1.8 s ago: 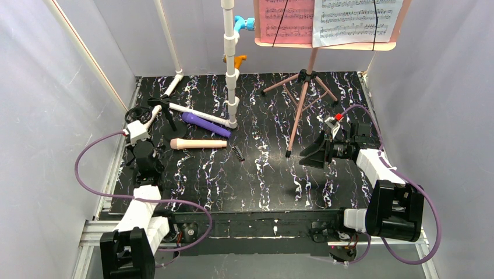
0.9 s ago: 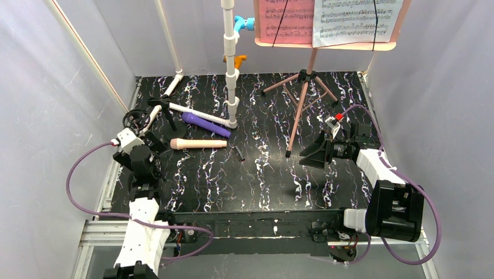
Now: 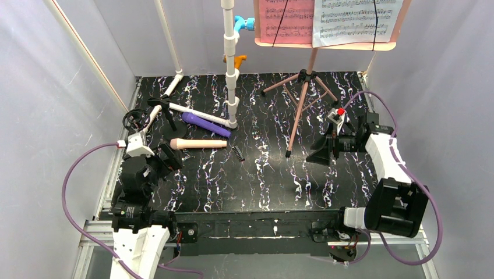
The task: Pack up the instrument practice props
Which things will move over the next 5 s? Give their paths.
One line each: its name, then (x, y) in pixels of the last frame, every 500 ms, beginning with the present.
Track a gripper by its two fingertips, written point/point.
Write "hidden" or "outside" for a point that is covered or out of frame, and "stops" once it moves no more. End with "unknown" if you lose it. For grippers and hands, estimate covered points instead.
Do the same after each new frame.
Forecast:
robot's left gripper: (157, 156)/(179, 151) (180, 163)/(199, 162) (195, 160)/(208, 161) (212, 166)/(224, 170) (214, 166)/(226, 173) (216, 162)/(227, 170) (218, 161)/(229, 167) (244, 124)/(256, 134) (283, 70)/(302, 76) (300, 39)/(322, 40) (312, 36)/(327, 35)
robot's right gripper: (306, 158)/(310, 148) (310, 157)/(313, 147) (316, 151)/(327, 138) (318, 144)/(331, 132) (325, 133)/(340, 120) (326, 105)/(342, 90) (333, 80)/(351, 63) (328, 83)/(336, 70) (320, 113)/(329, 103) (316, 129)/(325, 120) (314, 134)/(323, 126)

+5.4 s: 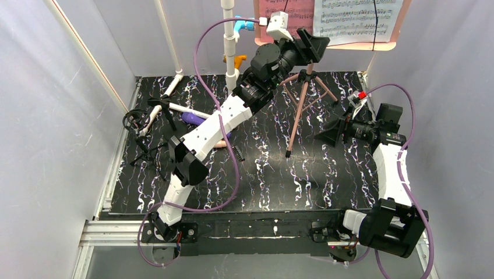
robot's left gripper: (312, 37)/(327, 38) (311, 37)/(327, 39) (309, 31)/(325, 32) (310, 31)/(323, 30) (313, 30)/(324, 29) (313, 32)/(325, 30) (313, 32)/(325, 30) (313, 37)/(324, 35) (314, 39)/(324, 37) (321, 35)/(327, 34) (327, 36)/(329, 36)

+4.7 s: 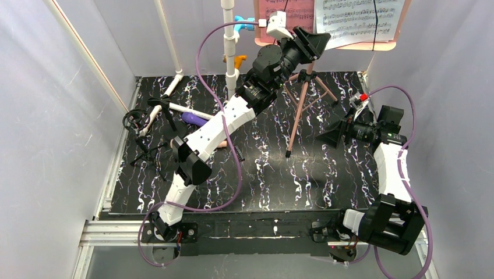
white sheet music page: (358, 21) (359, 21) (350, 19) (342, 18) (318, 50) (277, 125) (237, 148) (208, 142) (197, 134) (209, 112) (216, 112)
white sheet music page: hidden (357, 21) (353, 21) (349, 21) (345, 21) stops
robot's left gripper: (321, 35)/(328, 34) (328, 36)/(329, 36) (322, 35)/(322, 35) (297, 22)/(297, 22) (276, 32)/(276, 32) (256, 48)/(256, 48) (226, 120)/(226, 120) (214, 165)/(214, 165) (195, 161)/(195, 161) (203, 111)/(203, 111) (204, 100)/(204, 100)
robot's right gripper: (316, 136)/(325, 127) (316, 136)/(325, 127) (316, 136)/(326, 128) (316, 138)/(326, 130) (316, 140)/(326, 132) (315, 143)/(325, 134) (315, 148)/(323, 138) stops

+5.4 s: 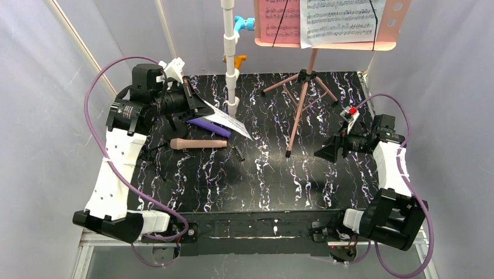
white sheet music page: (221, 118) (218, 108) (213, 120) (207, 126) stops
white sheet music page: (342, 21) (342, 21) (342, 21) (342, 21) (342, 21) (342, 21) (342, 21) (343, 21) (348, 23) (356, 27) (360, 34)
pink sheet music page: (297, 21) (297, 21) (297, 21) (297, 21) (297, 21) (297, 21) (297, 21) (298, 21) (303, 23) (309, 27) (311, 34)
pink tripod music stand: (321, 55) (321, 55) (321, 55) (321, 55) (321, 55) (321, 55) (321, 55) (322, 55) (327, 58) (333, 63) (336, 73)
robot's left gripper: (213, 111)/(213, 111) (213, 97)/(213, 97) (209, 127)/(209, 127) (193, 134)/(193, 134) (183, 135)/(194, 130) (168, 147)/(190, 142) (181, 156)/(200, 152) (185, 156)/(202, 151) (188, 156)/(205, 152) (194, 155)/(210, 152) (211, 138)/(222, 145)
robot's right gripper: (314, 152)/(323, 143) (314, 154)/(322, 144) (314, 154)/(322, 145) (314, 155)/(322, 146) (314, 156)/(322, 146) (304, 138)/(315, 128) (284, 114)/(298, 111) (294, 104)/(296, 104) (301, 108)/(304, 108) (302, 119)/(304, 118) (300, 133)/(302, 133)

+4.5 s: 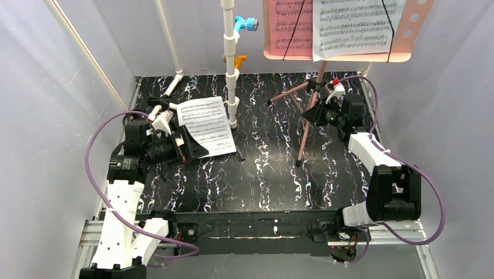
white sheet music page: (356, 27) (360, 34) (363, 39) (363, 39) (363, 39) (363, 40) (365, 41) (361, 45) (309, 38) (254, 94) (233, 149)
pink sheet music page: (309, 27) (311, 34) (312, 39) stops
pink tripod music stand: (333, 63) (336, 73) (338, 79) stops
robot's left gripper: (192, 157)/(208, 153) (204, 146)/(217, 149) (250, 129)/(261, 143) (294, 99)/(313, 112) (303, 77)/(325, 84) (315, 67)/(336, 71) (329, 65)/(331, 65) (336, 58)/(337, 58) (309, 65)/(309, 65) (244, 78)/(244, 78) (204, 125)/(204, 125)
robot's right gripper: (302, 114)/(304, 114) (301, 128)/(303, 128) (300, 138)/(302, 137) (301, 140)/(313, 135) (306, 143)/(318, 137) (310, 142)/(322, 135) (311, 142)/(324, 134) (312, 143)/(324, 135) (312, 144)/(325, 136) (312, 144)/(325, 136) (312, 147)/(324, 139)

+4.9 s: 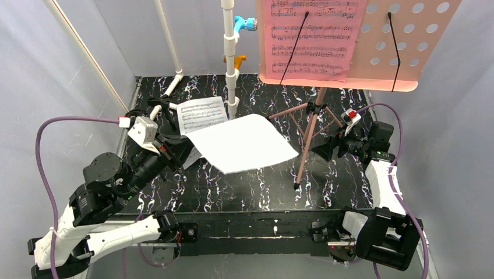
white sheet music page: (235, 144) (224, 164) (221, 162) (211, 152) (203, 140) (202, 126) (205, 116) (206, 116) (205, 125) (205, 129) (205, 132)
robot's left gripper: (199, 136)/(199, 136) (199, 144)/(199, 144) (195, 159)/(195, 159) (192, 163)/(192, 163) (195, 157)/(195, 157) (200, 146)/(200, 146) (200, 124)/(200, 124) (197, 128)/(197, 128) (194, 130)/(194, 130) (187, 133)/(193, 132) (173, 133)/(195, 128)

